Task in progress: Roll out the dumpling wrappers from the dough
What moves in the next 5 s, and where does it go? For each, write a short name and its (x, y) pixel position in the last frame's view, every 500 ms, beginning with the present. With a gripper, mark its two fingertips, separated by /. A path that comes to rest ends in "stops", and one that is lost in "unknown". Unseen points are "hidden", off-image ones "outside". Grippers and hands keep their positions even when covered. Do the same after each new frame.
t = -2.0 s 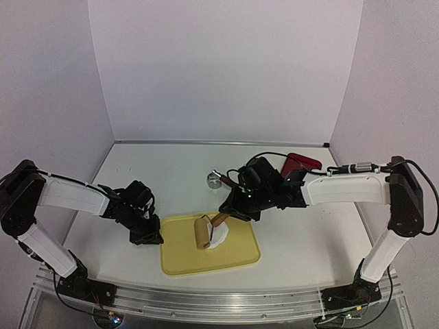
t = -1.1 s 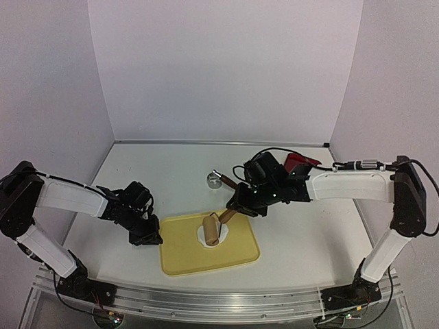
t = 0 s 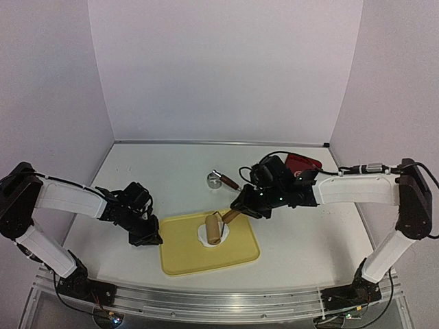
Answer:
wooden dough roller: (220, 224) (206, 225) (213, 225) (221, 225) (230, 229) (239, 235) (245, 238) (235, 232) (227, 226) (220, 223) (215, 221)
white dough: (213, 234) (212, 234) (213, 234) (214, 234) (214, 234) (214, 234) (215, 234) (215, 233) (215, 231) (209, 229) (207, 227)
right gripper: (231, 206)/(239, 212) (215, 206)/(224, 212) (222, 206)/(230, 212) (230, 207)/(238, 213) (237, 211)/(246, 217) (243, 216)/(254, 220) (248, 219)/(259, 222) (240, 212)/(250, 216) (232, 207)/(242, 211) (224, 204)/(235, 208) (219, 200)/(230, 204)

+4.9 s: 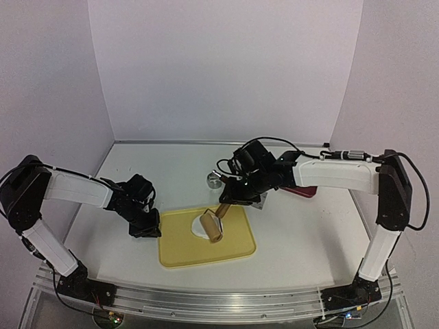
wooden dough roller: (215, 221) (212, 219) (210, 218) (209, 218) (223, 220) (234, 224) (225, 230) (217, 232) (214, 231) (214, 231) (219, 230)
yellow tray: (206, 236) (205, 235) (205, 234) (205, 234) (206, 241) (208, 247) (210, 250) stops
white dough: (207, 227) (205, 226) (204, 225) (204, 225) (207, 232) (211, 238) (214, 242) stops
right gripper: (219, 200)/(230, 204) (215, 198)/(227, 202) (212, 196)/(223, 200) (209, 195)/(221, 200) (226, 196)/(238, 202) (240, 199)/(251, 205) (231, 206)/(242, 211) (223, 207)/(235, 213) (219, 206)/(231, 212) (219, 206)/(231, 212) (224, 205)/(236, 212)

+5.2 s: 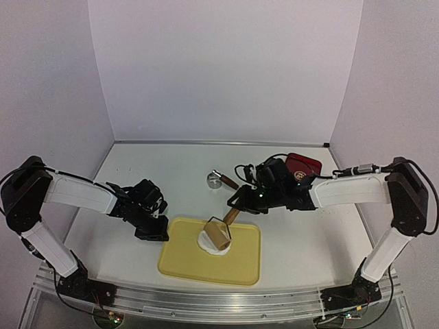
wooden dough roller: (222, 228) (217, 229) (218, 229) (224, 228) (217, 231) (228, 231) (223, 238) (222, 239) (232, 237) (218, 244) (236, 247)
white dough: (214, 242) (213, 243) (215, 243) (216, 242) (216, 244) (220, 245) (220, 245) (220, 245) (221, 245) (220, 243) (228, 241)
right gripper: (228, 204)/(239, 210) (224, 204)/(235, 212) (224, 205)/(236, 212) (229, 204)/(241, 212) (221, 206)/(233, 214) (234, 207)/(245, 216) (231, 217)/(242, 225) (228, 217)/(240, 225) (238, 214)/(250, 222) (222, 221)/(236, 228) (241, 225)/(254, 230)

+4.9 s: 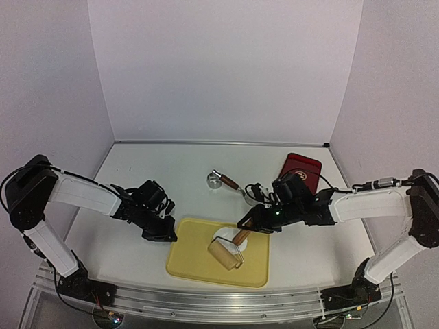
wooden dough roller: (232, 247) (245, 248) (248, 232) (240, 231) (227, 236) (223, 236) (221, 235) (222, 241) (234, 262) (257, 231) (293, 238)
yellow tray: (219, 252) (217, 254) (216, 253) (215, 252) (213, 252) (213, 252) (213, 253) (213, 254) (211, 255) (208, 256) (208, 256)
white dough: (229, 241) (226, 243) (224, 243) (222, 242) (220, 242) (219, 241) (219, 242) (216, 243) (208, 241) (205, 244) (205, 244)
left gripper: (178, 239)/(175, 241) (176, 238)/(173, 241) (175, 238)/(172, 241) (174, 237)/(171, 240) (173, 236)/(170, 239) (173, 236)/(170, 239) (173, 236)/(170, 239) (172, 237)/(170, 240) (170, 239)/(167, 242) (168, 235)/(164, 238) (170, 205)/(151, 215)
right gripper: (238, 225)/(251, 231) (248, 223)/(263, 228) (250, 208)/(264, 212) (241, 208)/(255, 212) (227, 209)/(241, 214) (220, 206)/(236, 212) (216, 204)/(233, 212) (214, 209)/(232, 216) (220, 232)/(240, 237) (249, 196)/(269, 202) (292, 208)/(308, 213)

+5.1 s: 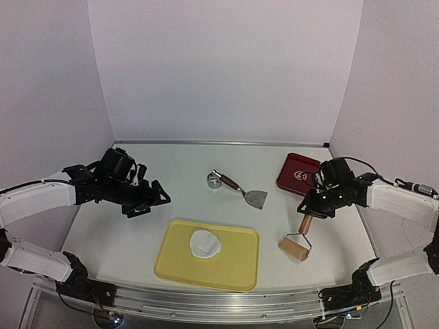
wooden dough roller: (298, 240) (295, 242) (292, 245) stops
yellow tray: (208, 256) (208, 256) (208, 256) (208, 256) (208, 256) (208, 256) (208, 256) (207, 254) (205, 245) (204, 236) (204, 234)
white dough: (205, 244) (205, 244) (205, 244) (205, 244) (205, 244) (205, 244) (205, 244) (204, 243) (199, 235) (199, 228) (199, 226)
metal ring cutter: (214, 180) (214, 180) (214, 180) (214, 180) (212, 179) (208, 177) (192, 172) (181, 183) (184, 194) (191, 206) (196, 213)
left gripper: (170, 201)/(150, 211) (183, 191)/(166, 200) (197, 180)/(183, 188) (207, 172)/(197, 179) (206, 174)/(200, 179) (204, 175)/(201, 178) (187, 171)/(184, 174) (177, 182)/(173, 185) (179, 192)/(176, 194) (186, 203)/(182, 205) (191, 210)/(188, 212)
right gripper: (298, 210)/(313, 216) (298, 202)/(315, 208) (299, 193)/(317, 200) (298, 186)/(317, 194) (287, 189)/(306, 195) (274, 196)/(293, 199) (255, 229)/(270, 228) (252, 240)/(259, 239) (246, 224)/(251, 224) (246, 216)/(249, 216) (246, 215)/(249, 215)

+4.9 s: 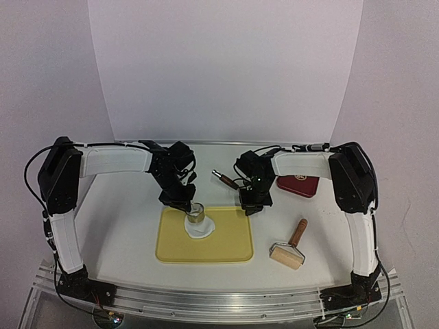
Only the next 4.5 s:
metal ring cutter: (195, 212) (197, 217) (197, 219) stops
left gripper: (191, 209)/(187, 211) (193, 212)/(189, 214) (194, 208)/(188, 210) (196, 205)/(186, 206) (194, 211)/(185, 212) (193, 214)/(185, 216) (193, 214)/(187, 216) (192, 215)/(187, 217) stops
right gripper: (246, 215)/(250, 215) (242, 211)/(247, 212) (237, 203)/(245, 204) (231, 196)/(243, 197) (214, 203)/(226, 204) (203, 212)/(212, 213) (202, 215)/(209, 215) (202, 218)/(206, 219) stops

